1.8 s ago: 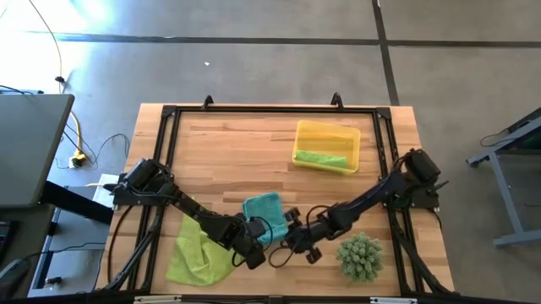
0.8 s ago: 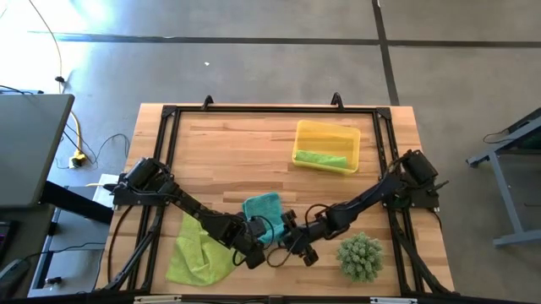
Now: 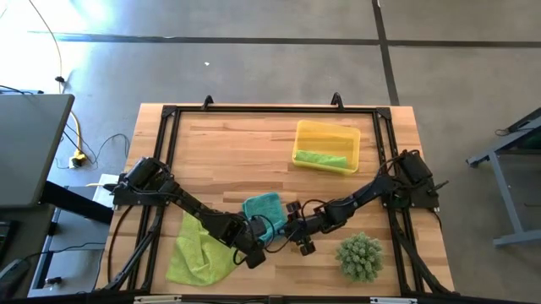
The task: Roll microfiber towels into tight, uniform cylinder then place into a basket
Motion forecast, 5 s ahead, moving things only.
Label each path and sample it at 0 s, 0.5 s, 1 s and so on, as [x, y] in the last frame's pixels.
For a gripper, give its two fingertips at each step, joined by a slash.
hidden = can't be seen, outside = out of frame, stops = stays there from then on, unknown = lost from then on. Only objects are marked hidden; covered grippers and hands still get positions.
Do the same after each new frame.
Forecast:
teal microfiber towel: [265, 218] [266, 218] [266, 218] [266, 218] [266, 218] [267, 219] [272, 229] [271, 228] [269, 225] stops
robot's left gripper: [256, 241]/[256, 242] [245, 233]/[247, 239] [255, 243]/[253, 252] [258, 251]/[254, 261] [258, 237]/[255, 247] [255, 235]/[254, 241] [255, 251]/[255, 252] [254, 252]/[254, 252] [255, 247]/[255, 247] stops
robot's right gripper: [287, 238]/[284, 228] [288, 233]/[287, 232] [288, 233]/[288, 233] [288, 233]/[288, 232] [288, 233]/[288, 232] [288, 234]/[288, 234] [292, 251]/[292, 251] [292, 252]/[292, 252] [287, 242]/[287, 242] [289, 243]/[289, 239] [286, 247]/[284, 241]

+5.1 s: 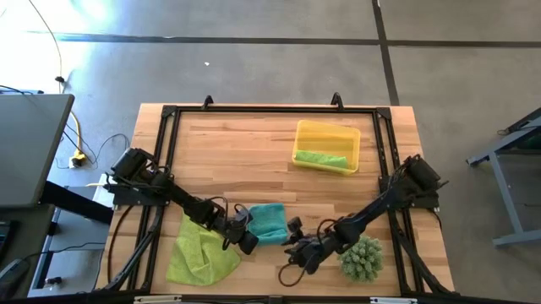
teal microfiber towel: [267, 224] [265, 226] [262, 228] [260, 230] [260, 231] [257, 232] [256, 232] stops
robot's left gripper: [252, 246]/[252, 246] [252, 246]/[252, 246] [253, 247]/[254, 248] [250, 248]/[251, 251] [247, 252]/[248, 254] [245, 254]/[246, 255] [245, 254]/[246, 255] [244, 254]/[246, 257] [239, 261]/[240, 264] [229, 253]/[229, 258] [233, 242]/[233, 248]
robot's right gripper: [283, 250]/[281, 244] [281, 249]/[278, 239] [285, 243]/[283, 234] [288, 240]/[288, 239] [288, 249]/[286, 239] [278, 253]/[275, 246] [277, 248]/[274, 241] [277, 247]/[275, 239] [277, 242]/[277, 242] [277, 242]/[277, 242] [274, 238]/[274, 238]

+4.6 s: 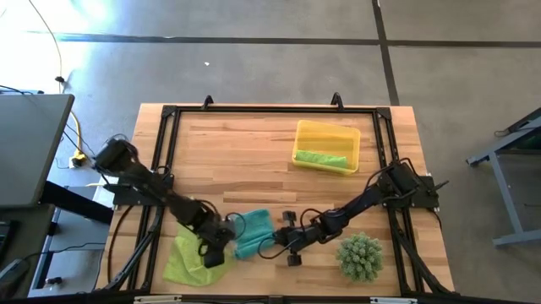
teal microfiber towel: [253, 234] [252, 230] [252, 225] [251, 222] [251, 224] [250, 226] stops
robot's left gripper: [223, 248]/[223, 252] [234, 241]/[234, 249] [246, 240]/[244, 252] [239, 234]/[237, 245] [239, 232]/[238, 241] [239, 242]/[239, 243] [241, 244]/[241, 244] [240, 247]/[240, 247] [241, 248]/[242, 250] [226, 243]/[227, 247] [232, 242]/[231, 248]
robot's right gripper: [277, 241]/[277, 241] [273, 236]/[273, 235] [271, 233]/[271, 232] [271, 233]/[271, 232] [269, 233]/[269, 232] [268, 234]/[267, 227] [269, 246]/[266, 238] [270, 242]/[267, 234] [269, 238]/[267, 230] [271, 235]/[270, 234] [271, 235]/[270, 234]

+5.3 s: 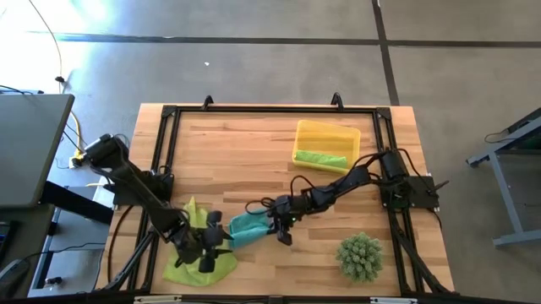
robot's left gripper: [234, 241]/[233, 252] [241, 233]/[240, 245] [247, 239]/[246, 251] [238, 235]/[238, 245] [237, 236]/[237, 237] [238, 237]/[238, 237] [240, 235]/[240, 235] [239, 232]/[240, 235] [232, 221]/[234, 228] [241, 228]/[239, 238] [242, 228]/[241, 238]
robot's right gripper: [269, 232]/[269, 232] [269, 230]/[269, 230] [269, 230]/[269, 230] [269, 229]/[269, 229] [271, 229]/[269, 222] [265, 231]/[261, 225] [264, 225]/[260, 216] [265, 219]/[264, 216] [270, 224]/[270, 224] stops

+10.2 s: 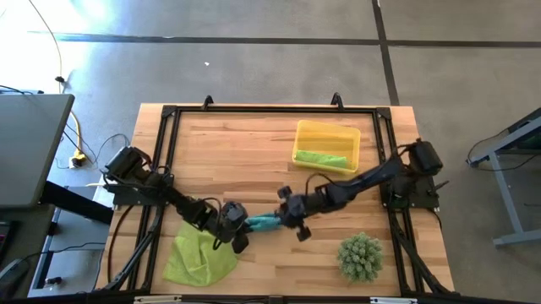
robot's right gripper: [277, 223]/[275, 218] [277, 233]/[273, 224] [281, 225]/[278, 214] [289, 220]/[288, 215] [275, 229]/[272, 218] [276, 226]/[275, 224] [275, 229]/[275, 228] [275, 231]/[275, 230] [277, 231]/[275, 224] [265, 236]/[262, 227] [262, 240]/[259, 227]

